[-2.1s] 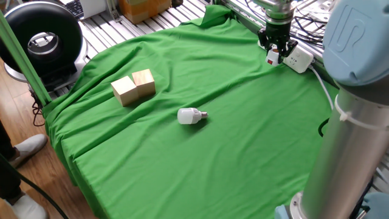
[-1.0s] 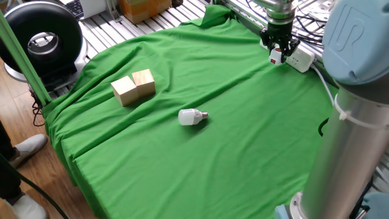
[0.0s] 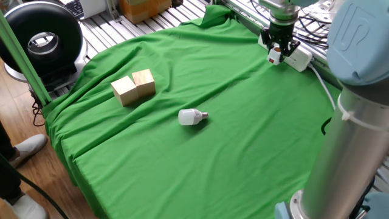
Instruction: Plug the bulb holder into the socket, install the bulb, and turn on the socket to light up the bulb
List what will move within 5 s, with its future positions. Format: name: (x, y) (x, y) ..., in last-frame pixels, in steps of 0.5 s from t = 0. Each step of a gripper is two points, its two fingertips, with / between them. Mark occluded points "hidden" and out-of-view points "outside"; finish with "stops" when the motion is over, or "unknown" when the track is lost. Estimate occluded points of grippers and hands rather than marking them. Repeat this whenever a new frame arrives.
gripper: (277, 56)/(277, 56) (277, 52)/(277, 52) (274, 59)/(274, 59) (280, 58)/(280, 58) (282, 54)/(281, 54) (282, 53)/(282, 53) (281, 56)/(275, 52) (288, 55)/(275, 48) (290, 56)/(274, 47) (289, 53)/(273, 44) (282, 54)/(266, 45)

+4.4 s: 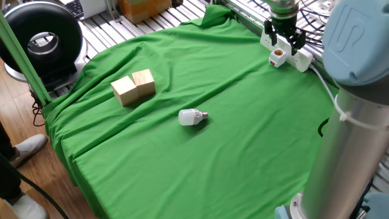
gripper: (291, 54)/(274, 45) (285, 53)/(269, 45) (277, 55)/(264, 47) (264, 58)/(259, 53) (253, 59)/(253, 58) (255, 53)/(255, 53) (247, 53)/(247, 53) (233, 58)/(232, 58) (232, 59)/(230, 55) (212, 68)/(209, 62) (210, 69)/(205, 61)

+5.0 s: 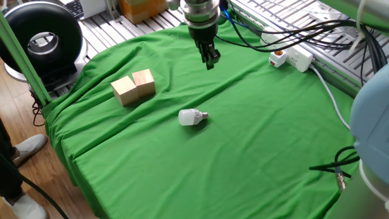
gripper: (210, 70)/(205, 61) (201, 83)/(196, 72) (192, 91)/(186, 78) (186, 95)/(178, 80) (175, 105)/(168, 90) (177, 110)/(170, 95) (181, 116)/(174, 100) (186, 115)/(178, 101) (184, 116)/(174, 102) (179, 122)/(169, 107) (187, 126)/(178, 109)

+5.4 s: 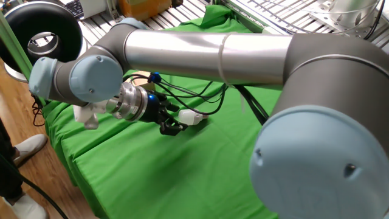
white light bulb: (191, 117) (191, 117) (191, 117) (191, 117) (191, 117) (191, 117) (193, 116) (191, 115) (191, 105) (188, 94) (181, 90)
gripper: (187, 128)/(179, 111) (186, 125)/(178, 109) (187, 125)/(180, 108) (191, 125)/(183, 109) (191, 127)/(184, 111) (190, 126)/(184, 112) (190, 121)/(187, 116) (188, 117)/(187, 117) (187, 107)/(187, 107) (182, 100)/(182, 100) (173, 92)/(173, 92)

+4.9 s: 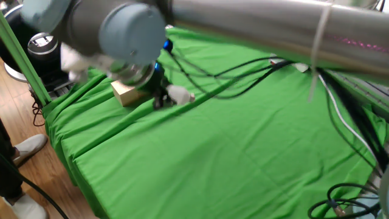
white light bulb: (179, 95) (187, 70) (188, 64) (191, 58) (204, 41) (203, 40) (218, 36) (237, 30) (249, 27) (259, 24) (268, 21)
gripper: (173, 97)/(173, 97) (181, 69)/(181, 69) (179, 67)/(179, 66) (188, 54)/(188, 54) (200, 40)/(200, 40) (201, 37)/(201, 37) (228, 29)/(228, 29) (238, 27)/(238, 27) (240, 28)/(240, 27) (255, 21)/(255, 21) (266, 19)/(266, 18)

